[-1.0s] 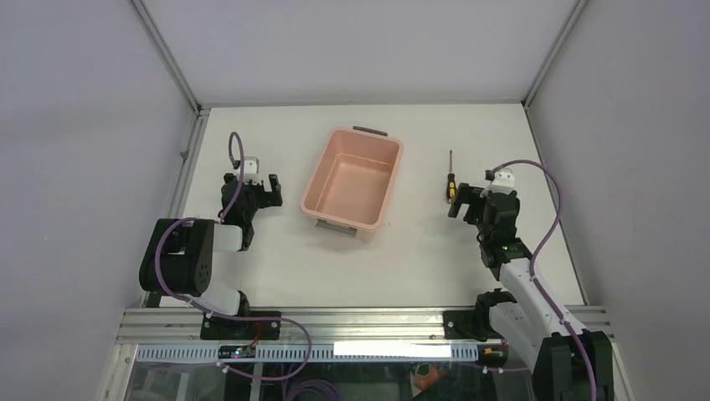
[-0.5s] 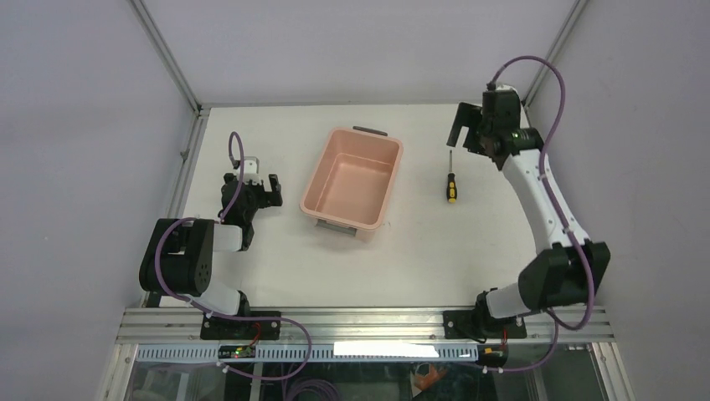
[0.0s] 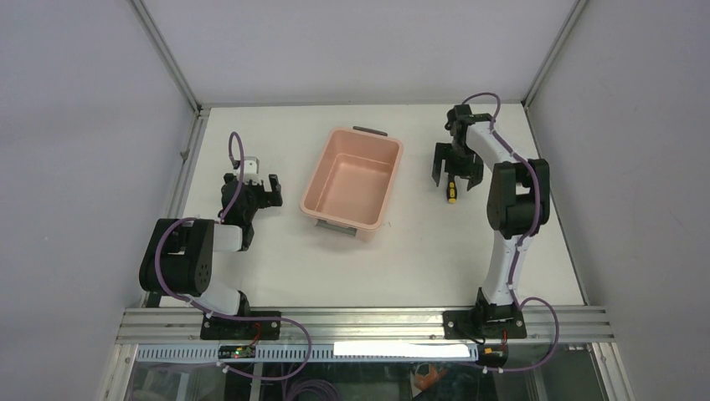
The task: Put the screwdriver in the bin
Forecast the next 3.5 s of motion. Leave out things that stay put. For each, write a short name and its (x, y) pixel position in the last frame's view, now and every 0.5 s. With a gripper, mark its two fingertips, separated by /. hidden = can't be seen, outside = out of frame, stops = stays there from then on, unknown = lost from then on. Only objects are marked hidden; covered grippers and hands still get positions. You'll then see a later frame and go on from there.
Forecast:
black and yellow screwdriver: (450, 178) (450, 178) (459, 138) (390, 124) (357, 177) (355, 188) (338, 191) (335, 192)
right gripper: (436, 185)/(468, 189) (445, 193)/(455, 195) (452, 155)/(463, 157) (385, 146)/(397, 146) (352, 194)/(364, 193) (350, 204)/(362, 203) (341, 160)/(385, 162) (436, 141)/(480, 154)

